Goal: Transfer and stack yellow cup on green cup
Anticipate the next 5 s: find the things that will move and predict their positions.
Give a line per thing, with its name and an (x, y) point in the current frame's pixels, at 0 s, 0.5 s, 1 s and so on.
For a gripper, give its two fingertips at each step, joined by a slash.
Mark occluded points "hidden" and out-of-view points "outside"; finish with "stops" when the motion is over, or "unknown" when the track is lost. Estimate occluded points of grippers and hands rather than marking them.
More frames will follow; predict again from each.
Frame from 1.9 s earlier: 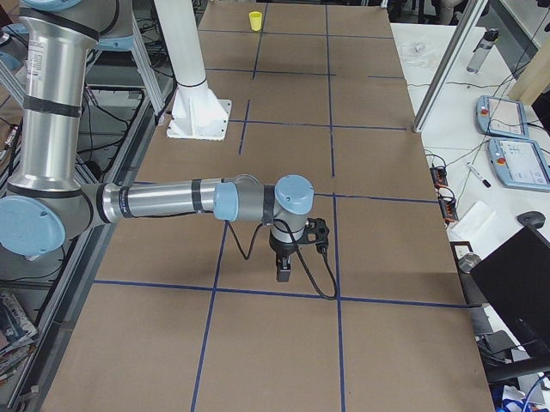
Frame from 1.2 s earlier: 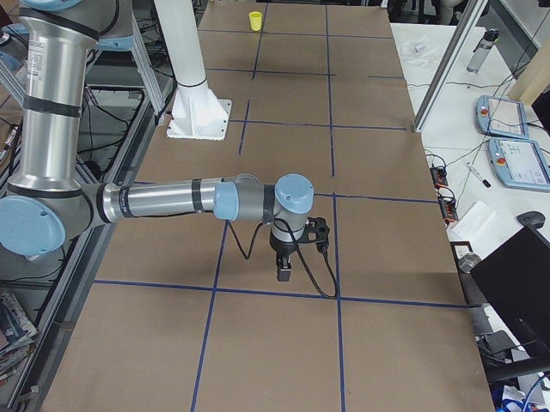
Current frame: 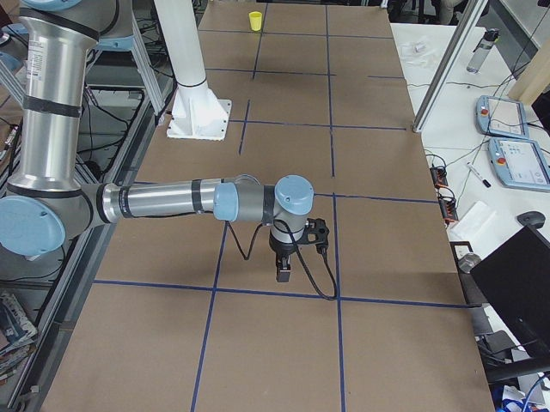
robot's left gripper: outside outside/(305, 5) (286, 9)/(292, 20) (267, 13)/(278, 24) (254, 14)/(268, 22) (252, 25)/(266, 28) (250, 24)/(265, 25) stops

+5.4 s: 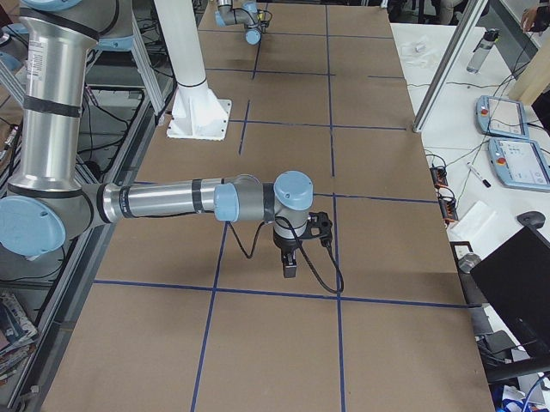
robot's left gripper: (249, 23)/(263, 22) (249, 22)/(262, 21) (249, 21)/(262, 21) (250, 13)/(260, 13) (254, 3)/(264, 5) outside outside outside outside outside outside
robot's right gripper: (284, 245)/(287, 274) (284, 244)/(288, 272) (284, 243)/(288, 271) (284, 242)/(288, 270) (284, 242)/(288, 270) (284, 243)/(287, 271) (283, 244)/(287, 272) (284, 245)/(287, 273) (286, 243)/(290, 271) (287, 241)/(292, 269) (289, 234)/(295, 262)

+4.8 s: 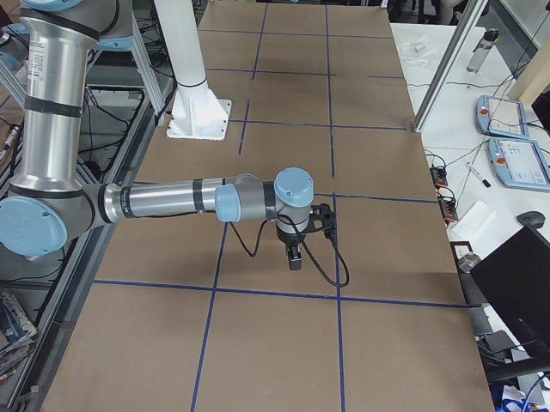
yellow cup: hidden hidden hidden (353, 56) (340, 75) (334, 85) stops
robot's left gripper: outside (372, 1)/(372, 6) (364, 38)/(363, 44) (353, 62)/(353, 70) (340, 80)/(341, 88) (338, 88)/(339, 97) stops
robot's right gripper: (288, 238)/(293, 266) (299, 221)/(306, 248) (319, 192)/(325, 218) (334, 148)/(338, 171) (338, 117)/(338, 138) (344, 94)/(345, 112) (353, 77)/(353, 93) (349, 73)/(349, 88) (343, 76)/(343, 90) (339, 81)/(340, 94) (338, 85)/(339, 97)

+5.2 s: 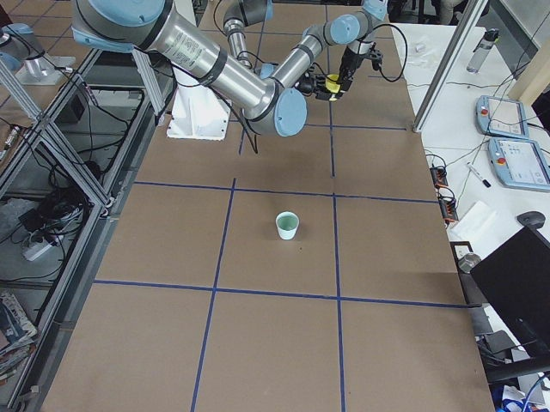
yellow cup: (334, 87) (334, 86) (334, 85) (335, 83) (340, 80) (350, 74) (360, 69) (358, 87) (351, 111) (336, 138) (309, 174)
robot's left gripper: (336, 90)/(338, 98) (337, 89)/(338, 98) (336, 88)/(337, 98) (336, 88)/(337, 98) (335, 87)/(336, 99) (334, 87)/(335, 100) (337, 80)/(337, 94) (349, 66)/(347, 79) (349, 54)/(348, 68) (337, 36)/(336, 50) (335, 13)/(333, 22)
robot's right gripper: (337, 85)/(338, 96) (337, 90)/(337, 94) (336, 90)/(336, 92) (335, 89)/(335, 89) (338, 82)/(338, 83) (350, 67)/(350, 68) (363, 65)/(363, 66) (361, 87)/(361, 88) (357, 113)/(357, 113) (339, 140)/(339, 141) (310, 178)/(310, 179)

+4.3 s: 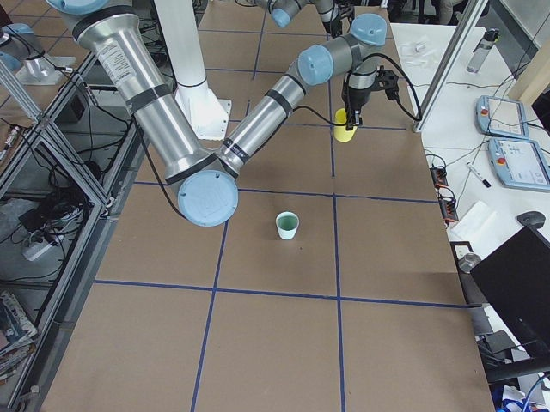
yellow cup: (345, 125) (319, 161) (298, 189) (294, 197) (291, 205) (288, 213) (287, 219) stops
robot's left gripper: (341, 44)/(340, 58) (337, 19)/(335, 30) (331, 11)/(330, 19) (330, 11)/(329, 19) (330, 11)/(329, 18) (330, 11)/(329, 18) (330, 11)/(329, 18) (330, 10)/(328, 18) (327, 12)/(324, 19) outside/(320, 6) outside
robot's right gripper: (349, 128)/(349, 129) (319, 165)/(319, 166) (302, 195)/(302, 196) (297, 209)/(298, 209) (293, 212)/(293, 213) (292, 217)/(292, 218) (292, 217)/(293, 219) (294, 209)/(298, 222) (304, 211)/(311, 235) (295, 232)/(300, 260) (292, 239)/(295, 268)

